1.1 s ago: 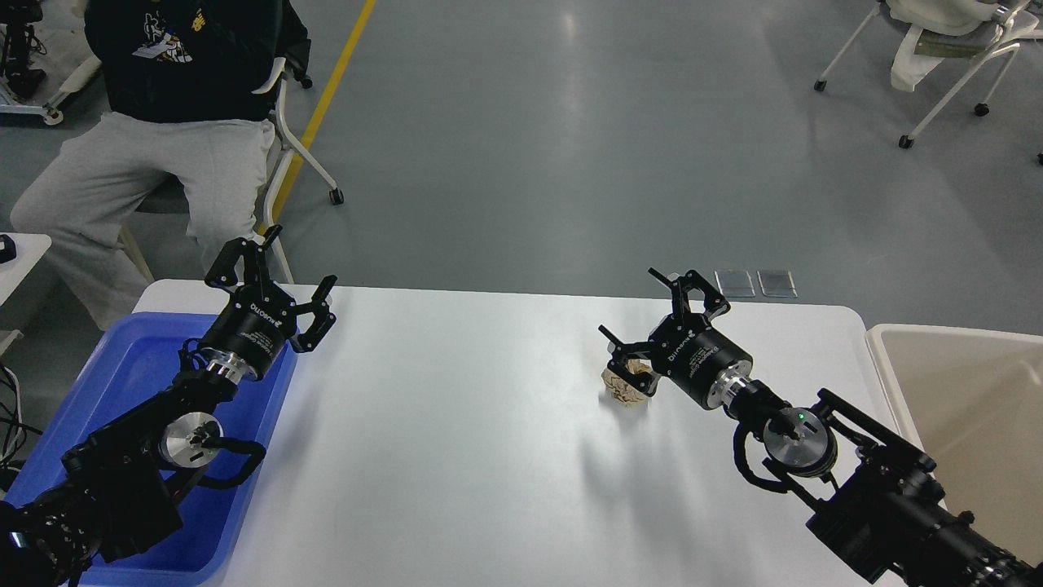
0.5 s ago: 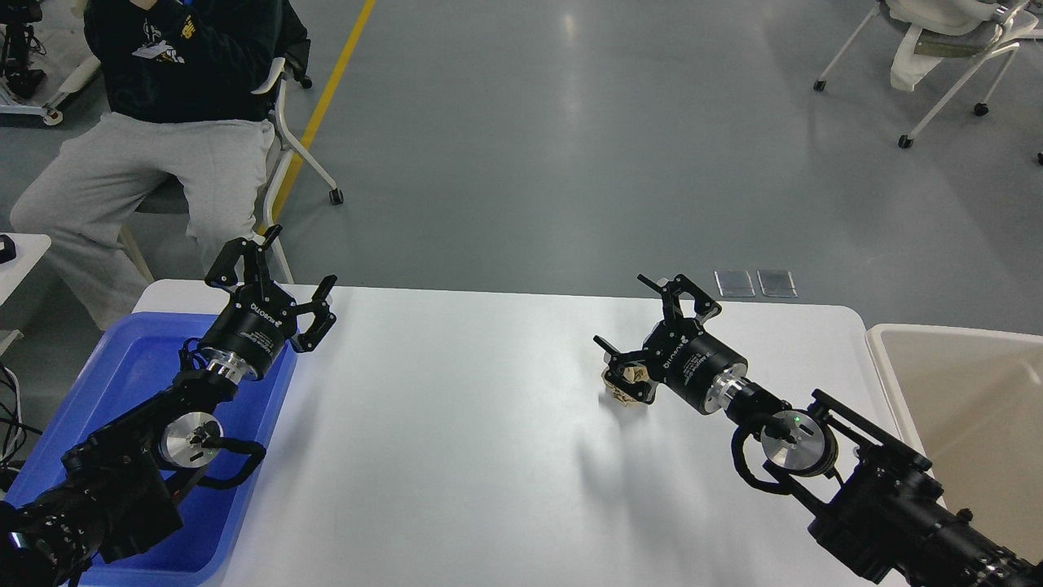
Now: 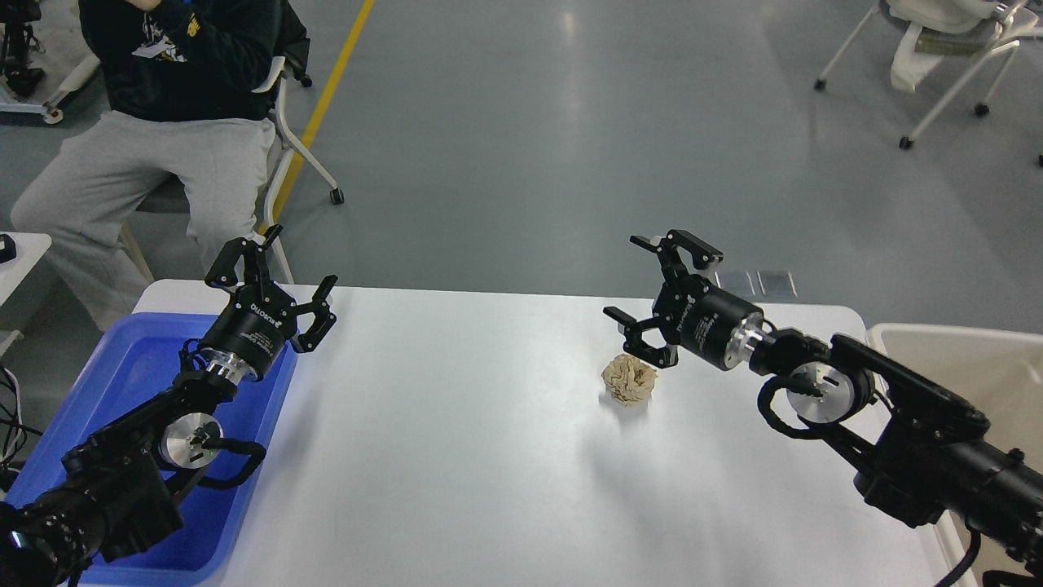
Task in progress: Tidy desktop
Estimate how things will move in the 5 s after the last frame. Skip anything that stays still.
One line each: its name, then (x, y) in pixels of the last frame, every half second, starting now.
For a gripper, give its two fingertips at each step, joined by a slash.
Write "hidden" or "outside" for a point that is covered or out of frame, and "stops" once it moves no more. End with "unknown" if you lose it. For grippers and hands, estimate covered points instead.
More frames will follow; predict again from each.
robot's right gripper: (641, 233)/(615, 297) (607, 250)/(614, 312) (616, 280)/(653, 318) (606, 306)/(654, 325) (627, 329)/(679, 340) (626, 325)/(677, 339) (621, 323)/(670, 338) (612, 339)/(660, 356) (609, 355)/(657, 371) (611, 359)/(653, 376) (610, 341)/(642, 358)

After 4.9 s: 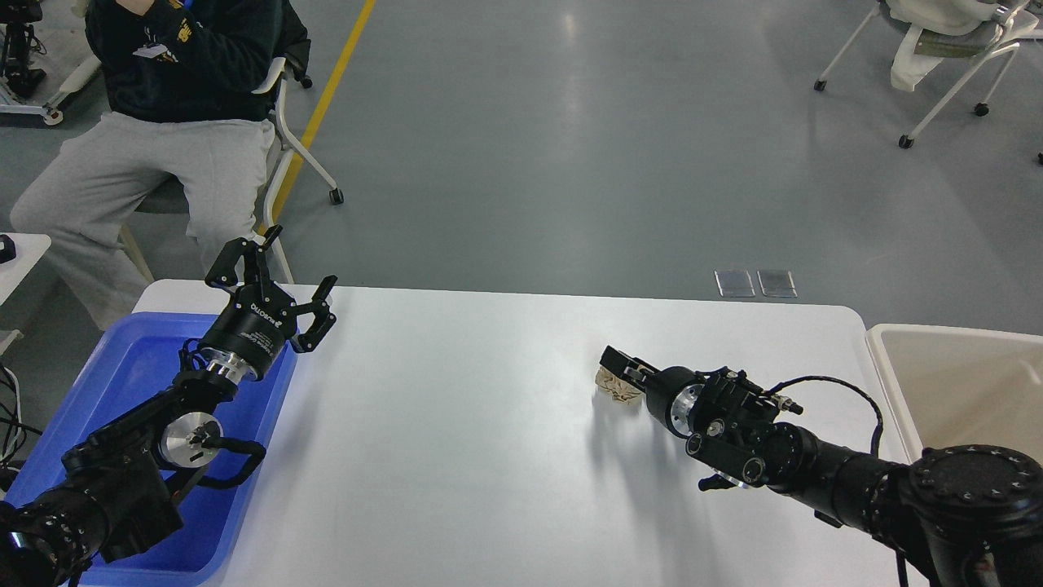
crumpled brown paper ball: (621, 378) (611, 382) (602, 396) (593, 380) (583, 362) (667, 289) (807, 237) (952, 274) (989, 391) (991, 460) hidden
robot's right gripper: (610, 341)/(645, 360) (605, 348)/(630, 359) (605, 378)/(605, 378) (588, 394)/(588, 394) (558, 364)/(558, 364) (664, 273)/(664, 273) (822, 204)/(822, 204) (1008, 268)/(1008, 268) (1022, 407)/(1022, 407) (1041, 451)/(1013, 510) outside/(1027, 481)

